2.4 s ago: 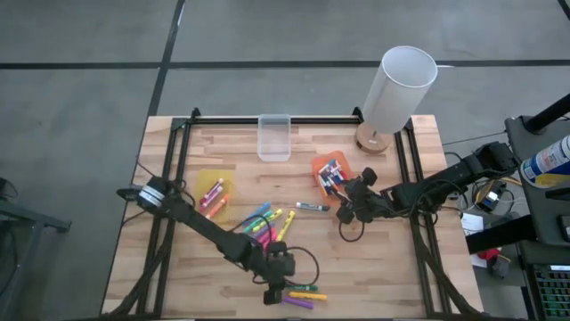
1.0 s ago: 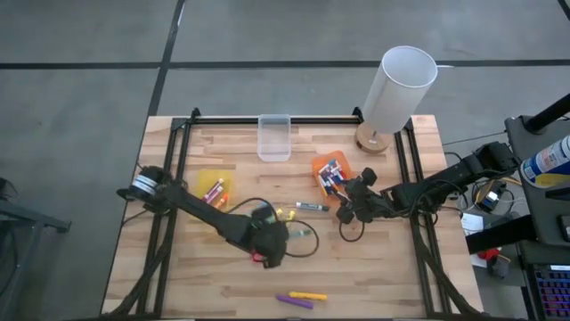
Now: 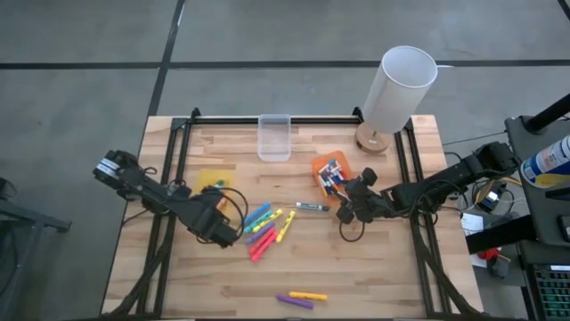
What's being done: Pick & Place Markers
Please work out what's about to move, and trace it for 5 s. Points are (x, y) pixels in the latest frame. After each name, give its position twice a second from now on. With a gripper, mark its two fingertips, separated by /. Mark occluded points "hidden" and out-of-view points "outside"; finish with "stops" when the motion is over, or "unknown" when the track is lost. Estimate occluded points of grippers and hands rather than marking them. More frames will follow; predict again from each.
green-capped marker: (211, 193) (212, 202) hidden hidden hidden (212, 205) stops
black-capped marker: (313, 207) (313, 207) (313, 207) (313, 207) (313, 207) (313, 207) (313, 207) (313, 207) (313, 206) (297, 194) (262, 177)
robot's left gripper: (204, 203)/(207, 205) (205, 210)/(208, 212) (203, 208)/(207, 211) (202, 205)/(209, 210) (222, 194)/(228, 201) (274, 194)/(276, 202) (298, 191)/(299, 199) (307, 199)/(308, 207) (307, 204)/(307, 207) (290, 193)/(290, 196) (253, 174)/(254, 177)

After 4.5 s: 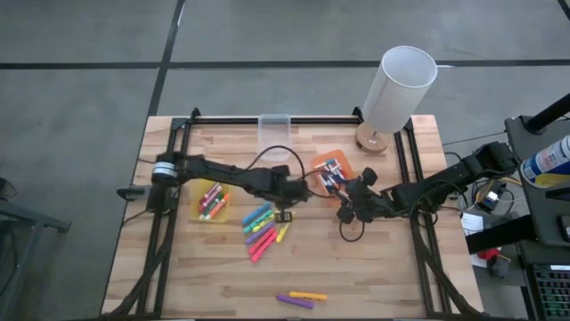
black-capped marker: (297, 194) (262, 177) (229, 179) (219, 187) (219, 193) hidden (219, 193) stops
robot's left gripper: (290, 193)/(290, 196) (253, 174)/(254, 177) (220, 181)/(223, 183) (214, 194)/(216, 195) (211, 189)/(217, 194) (227, 183)/(230, 186) (227, 195)/(227, 195) (209, 214)/(209, 214) (207, 206)/(207, 206) (215, 210)/(215, 210) (217, 209)/(217, 209)

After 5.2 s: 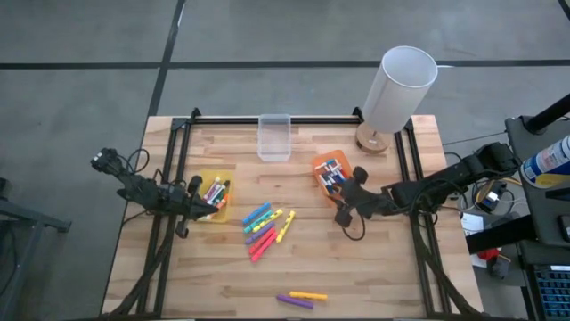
purple highlighter: (295, 301) (295, 301) (295, 301) (295, 301) (295, 301) (295, 301) (297, 301) (306, 288) (313, 268) (312, 255) (308, 241)
orange highlighter: (308, 296) (308, 296) (308, 296) (308, 296) (308, 296) (308, 293) (309, 287) hidden (313, 251) (317, 234) (319, 220)
robot's right gripper: (327, 195)/(331, 184) (319, 238)/(316, 226) (310, 277)/(307, 264) (283, 301)/(280, 287) (276, 303)/(277, 290) (281, 301)/(281, 287) (285, 297)/(284, 284) (286, 290)/(285, 287) (286, 279)/(286, 279) (306, 272)/(305, 267) (305, 254)/(303, 243)

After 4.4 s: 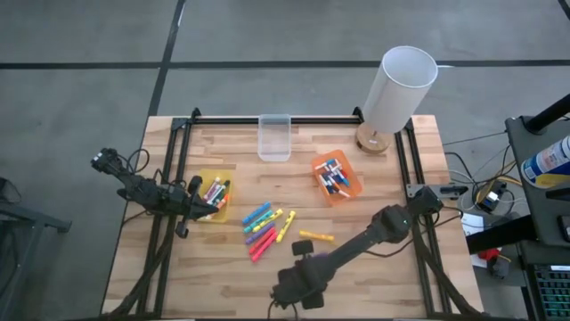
purple highlighter: (313, 258) (309, 244) (305, 230) (305, 231) hidden hidden (307, 235) hidden hidden hidden (272, 121)
orange highlighter: (317, 236) (319, 223) (320, 210) stops
robot's right gripper: (305, 273)/(304, 271) (306, 257)/(303, 245) (303, 249)/(301, 240) (290, 246)/(288, 238) (297, 244)/(295, 236) (305, 235)/(304, 228) (305, 238)/(304, 236) (292, 218)/(292, 215) (274, 176)/(275, 173) (264, 126)/(266, 123) (268, 119)/(270, 117)

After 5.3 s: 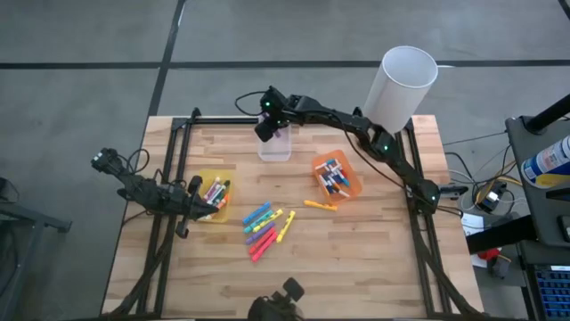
purple highlighter: (273, 126) (278, 134) (280, 138) (281, 138) (281, 138) (281, 138) (281, 138) (281, 138) (281, 138) (281, 138) hidden
blue highlighter: (256, 213) (256, 213) (256, 213) (256, 213) (256, 213) (252, 209) (247, 204) (244, 200) stops
teal highlighter: (258, 221) (258, 221) (258, 221) (258, 221) (258, 221) (254, 217) (248, 211) (244, 207) stops
yellow highlighter: (267, 220) (267, 220) (267, 220) (267, 220) (267, 220) (263, 215) (257, 210) stops
purple highlighter: (260, 233) (260, 233) (260, 233) (260, 233) (260, 233) (256, 229) (251, 225) (247, 220) stops
pink highlighter: (262, 241) (262, 241) (262, 241) (262, 241) (262, 241) (258, 239) (254, 236) (249, 231) stops
pink highlighter: (265, 247) (265, 247) (265, 247) (265, 247) (265, 247) (261, 245) (256, 242) (251, 237) stops
robot's right gripper: (267, 124)/(270, 122) (268, 129)/(274, 124) (271, 152)/(274, 145) (270, 177)/(270, 171) (275, 206)/(273, 199) (291, 223)/(288, 217) (294, 226)/(292, 222) (282, 224)/(281, 221) (275, 191)/(274, 188) (270, 157)/(270, 153) (276, 142)/(278, 139)

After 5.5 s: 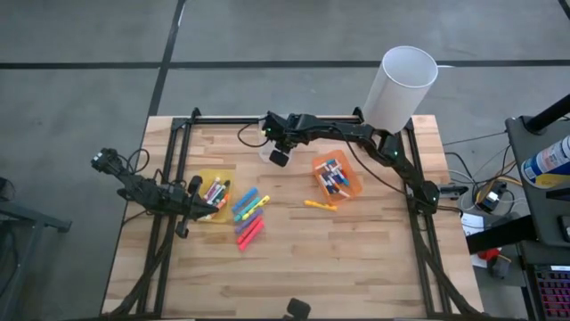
orange highlighter: (321, 205) (321, 205) (321, 205) (321, 205) (321, 205) (321, 205) (318, 206) (308, 196) (294, 168) (280, 140) (274, 131)
robot's right gripper: (281, 144)/(282, 142) (278, 144)/(281, 138) (281, 153)/(283, 146) (282, 188)/(283, 180) (299, 207)/(300, 200) (311, 208)/(311, 202) (312, 207)/(312, 204) (293, 211)/(294, 209) (269, 182)/(269, 179) (267, 141)/(268, 138) (267, 121)/(269, 119)

